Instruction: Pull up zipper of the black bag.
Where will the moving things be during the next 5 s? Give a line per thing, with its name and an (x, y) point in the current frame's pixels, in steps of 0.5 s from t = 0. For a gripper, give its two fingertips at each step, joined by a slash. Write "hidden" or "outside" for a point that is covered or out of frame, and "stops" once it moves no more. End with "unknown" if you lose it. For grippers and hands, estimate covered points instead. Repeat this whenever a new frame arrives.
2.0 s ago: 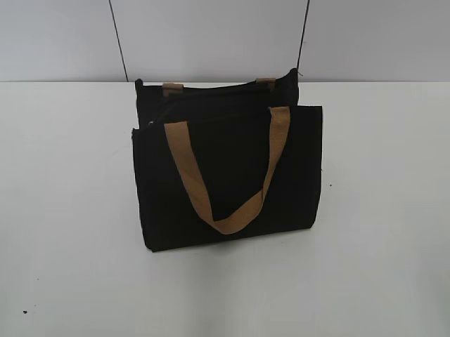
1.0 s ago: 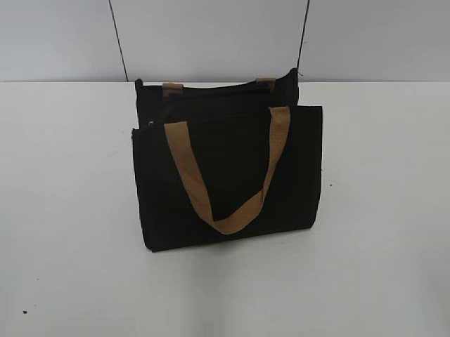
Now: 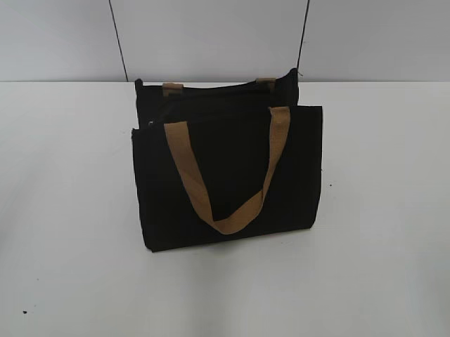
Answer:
metal zipper pull with ring: (150, 124) (150, 124) (150, 124) hidden hidden hidden (144, 107) (140, 109) stops
robot's left gripper: outside outside (82, 154)/(100, 166) (128, 164)/(139, 176) (155, 169)/(161, 176) (151, 154)/(152, 155) (113, 91)/(114, 92) (108, 82)/(109, 83) (104, 71)/(105, 72) (97, 60)/(99, 61) (99, 53)/(101, 54)
robot's right gripper: outside outside outside outside outside outside outside outside outside (429, 106)/outside (239, 79)/(280, 74)

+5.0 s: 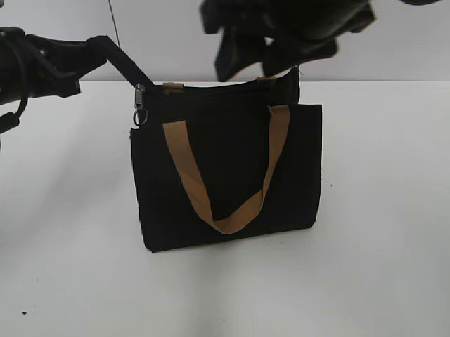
metal zipper pull with ring: (140, 106) (140, 105) (139, 104) (141, 107) (141, 107) hidden (144, 111) (166, 100) (165, 113) (191, 114) (233, 101)
robot's left gripper: (100, 52)/(102, 53) (99, 45)/(100, 46) (99, 41)/(101, 41) (99, 41)/(101, 42) (100, 39)/(102, 40) (100, 41)/(102, 42) (108, 71)/(109, 71) (101, 95)/(102, 96) (82, 99)/(83, 100) (76, 106)/(78, 106) (75, 121)/(77, 121)
robot's right gripper: (223, 76)/(263, 73) (119, 94)/(153, 99) (120, 104)/(150, 108) (129, 115)/(151, 119) (127, 112)/(148, 116) (148, 115)/(148, 115) (139, 126)/(139, 126) (174, 106)/(174, 106) (172, 119)/(172, 119) (206, 123)/(206, 123) (244, 97)/(244, 97)

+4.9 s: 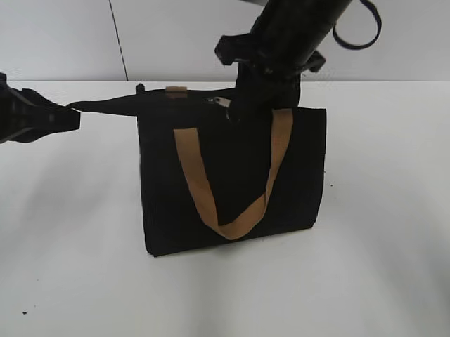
metal zipper pull with ring: (226, 107) (261, 76) (280, 78) (279, 90) (276, 96) stops
robot's left gripper: (75, 119)/(77, 119) (73, 123)/(75, 123) (71, 122)/(73, 123) (51, 119)/(84, 122) (42, 114)/(78, 114) (31, 102)/(71, 110) (23, 141)/(66, 154) outside outside outside outside
robot's right gripper: (239, 112)/(239, 112) (277, 67)/(277, 67) (298, 67)/(298, 67) (274, 69)/(302, 65) (309, 16)/(349, 3) outside (371, 17)/outside outside outside stops

